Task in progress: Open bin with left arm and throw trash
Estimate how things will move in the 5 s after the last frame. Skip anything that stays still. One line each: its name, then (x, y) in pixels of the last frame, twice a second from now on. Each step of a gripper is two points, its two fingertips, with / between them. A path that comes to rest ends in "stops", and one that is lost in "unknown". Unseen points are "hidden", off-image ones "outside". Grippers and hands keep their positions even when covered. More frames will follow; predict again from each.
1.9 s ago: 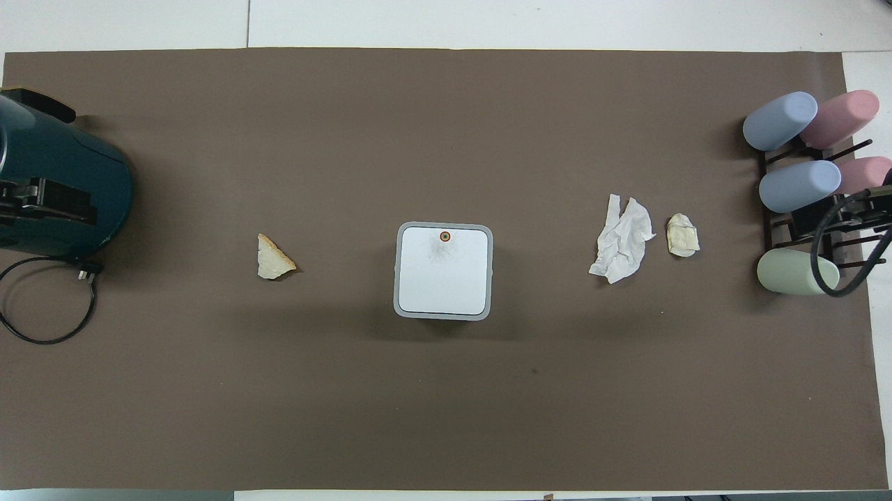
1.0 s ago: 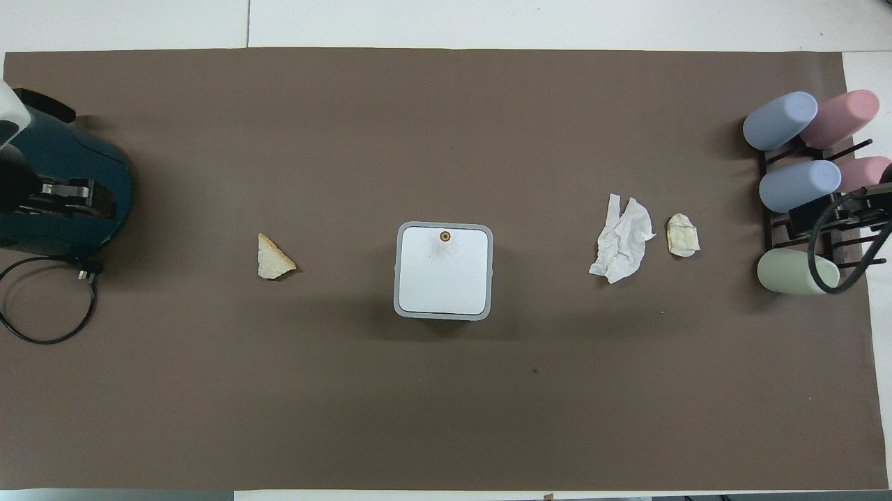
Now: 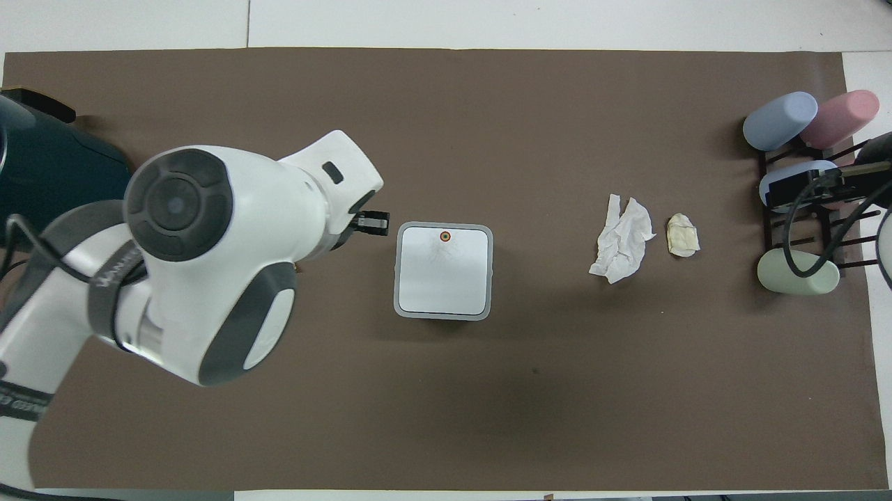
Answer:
white bin lid: (443, 270) (443, 270) (443, 270) (442, 305) stops
small pale food scrap: (683, 237) (683, 237) (683, 237) (683, 237) (683, 236) (649, 226) (545, 235) (467, 270) stops
robot's left gripper: (379, 218)/(379, 218) (437, 223)/(436, 223) (442, 246)/(442, 245) (327, 272)/(326, 272) (208, 243)/(185, 246) (124, 224)/(52, 232) (80, 217)/(1, 226) (181, 211)/(115, 232) (264, 225)/(226, 271) (280, 234)/(267, 284) (291, 249)/(289, 292)
robot's right gripper: (835, 189)/(764, 197) (752, 198)/(700, 211) (721, 228)/(684, 237) (709, 230)/(683, 236) (691, 235)/(689, 235) (687, 212)/(686, 213) (530, 230)/(528, 230) (459, 263)/(458, 263) (478, 274)/(446, 261) (592, 213)/(536, 205) (646, 249)/(596, 245)

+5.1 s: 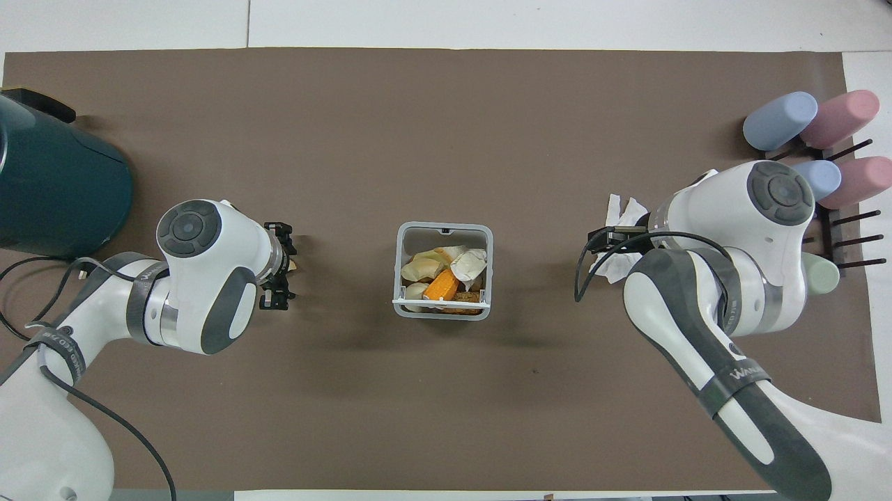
triangular bread piece: (275, 259) hidden hidden (389, 207) (410, 218) (445, 249) (446, 252) (446, 252) (446, 252) hidden hidden
crumpled white tissue: (622, 241) (622, 241) (622, 239) (627, 234) (636, 223) (644, 201) (601, 207) (491, 252) (440, 255) (419, 269) (421, 267)
robot's left gripper: (291, 250)/(289, 289) (286, 262)/(286, 266) (285, 252)/(285, 256) (380, 232)/(379, 236) (449, 245)/(448, 248) (454, 231)/(445, 272) (395, 218)/(366, 274) (298, 213)/(246, 248) (195, 202)/(130, 219) (95, 205)/(19, 217) (82, 220)/(3, 227)
robot's right gripper: (645, 253)/(595, 249) (646, 269)/(597, 267) (633, 270)/(604, 268) (625, 267)/(624, 267) (640, 249)/(639, 249) (647, 233)/(646, 233) (594, 239)/(593, 239) (495, 255)/(494, 255) (430, 253)/(429, 252) (398, 274)/(397, 273) (407, 277)/(403, 260)

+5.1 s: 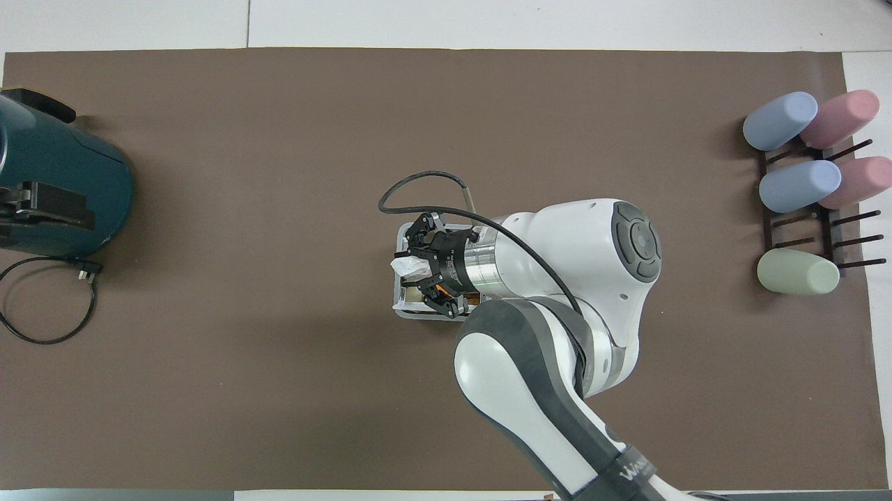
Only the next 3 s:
robot's right gripper: (409, 280)/(402, 257) (462, 283)/(428, 237) (564, 245)/(505, 228) (684, 214)/(614, 214) (815, 230)/(733, 233) (831, 242)/(751, 250) (828, 243)/(750, 251)

